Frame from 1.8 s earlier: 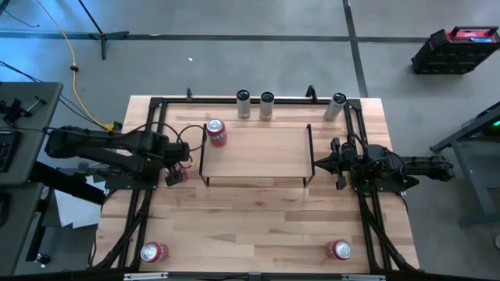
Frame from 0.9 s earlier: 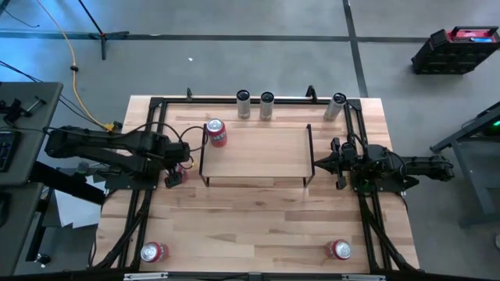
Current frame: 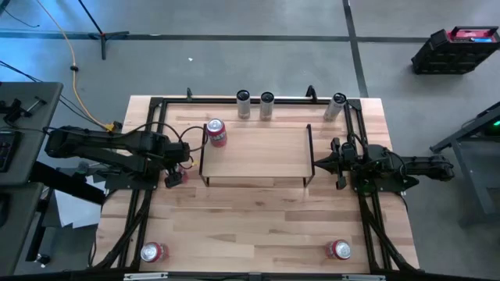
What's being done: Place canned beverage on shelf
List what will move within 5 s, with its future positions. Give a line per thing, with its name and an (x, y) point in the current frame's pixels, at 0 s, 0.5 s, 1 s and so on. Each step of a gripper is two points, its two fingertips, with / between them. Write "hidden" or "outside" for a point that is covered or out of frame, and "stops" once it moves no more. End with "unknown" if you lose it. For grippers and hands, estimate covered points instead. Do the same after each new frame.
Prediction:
red soda can: (178, 171) (176, 169) (174, 167) (173, 165) (193, 158) (209, 154) (215, 157) stops
robot's left gripper: (175, 162)/(179, 178) (174, 162)/(177, 177) (170, 163)/(173, 176) (168, 154)/(169, 169) (188, 140)/(187, 157) (208, 143)/(206, 160) (212, 144)/(212, 161) (208, 145)/(212, 161) (210, 146)/(211, 162) (211, 147)/(210, 164) (214, 148)/(213, 164)

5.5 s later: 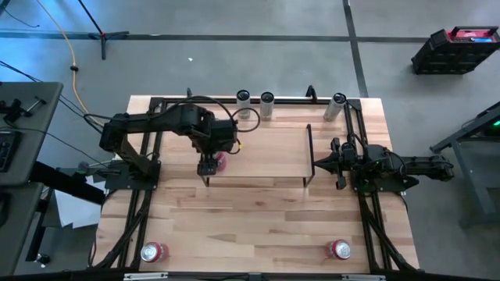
robot's left gripper: (214, 148)/(214, 165) (214, 146)/(214, 165) (211, 143)/(211, 162) (196, 144)/(197, 165) (200, 174)/(200, 197) (218, 186)/(221, 203) (220, 182)/(221, 190) (220, 180)/(220, 181) (222, 168)/(222, 169) (223, 163)/(223, 163) (223, 161)/(223, 161)

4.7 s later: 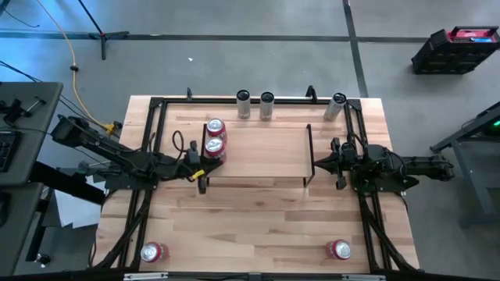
robot's left gripper: (223, 163)/(223, 163) (222, 163)/(222, 163) (210, 200)/(210, 200) (210, 200)/(210, 200) (229, 187)/(229, 187) (229, 190)/(229, 190) (232, 180)/(232, 180) (227, 172)/(227, 172) (225, 173)/(225, 173) (234, 161)/(234, 161) (243, 156)/(243, 156)

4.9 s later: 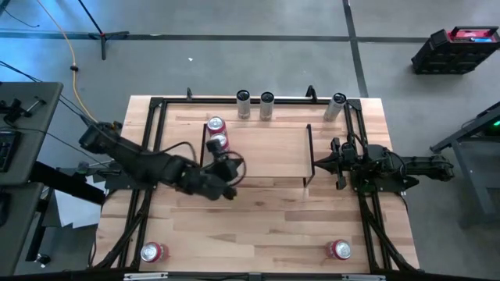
robot's left gripper: (243, 159)/(243, 159) (241, 153)/(241, 153) (236, 148)/(236, 148) (239, 151)/(239, 151) (239, 145)/(239, 145) (239, 143)/(239, 143) (231, 160)/(231, 160) (222, 168)/(222, 168) (225, 161)/(225, 161) (229, 152)/(229, 152) (229, 146)/(229, 146)

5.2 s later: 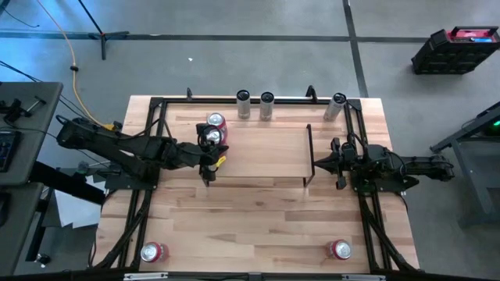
robot's left gripper: (229, 146)/(229, 146) (226, 158)/(226, 158) (207, 211)/(207, 211) (169, 250)/(162, 258) (149, 262)/(136, 278) (125, 265)/outside (151, 249)/(141, 268) (171, 234)/(163, 253) (173, 228)/(165, 246) (186, 185)/(182, 203) (199, 128)/(202, 144)

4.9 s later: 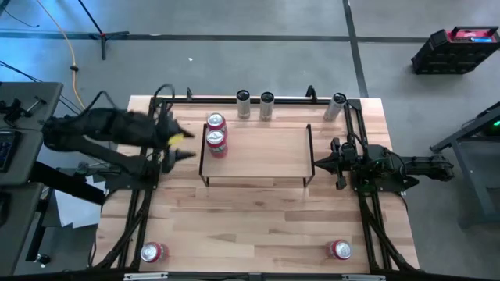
robot's left gripper: (196, 137)/(197, 154) (216, 100)/(223, 111) (220, 90)/(231, 94) (223, 101)/(234, 107) (228, 109)/(239, 115) (228, 114)/(239, 121) (226, 111)/(237, 118) (221, 107)/(233, 114) (223, 113)/(234, 122) (223, 115)/(235, 123) (224, 117)/(235, 125)

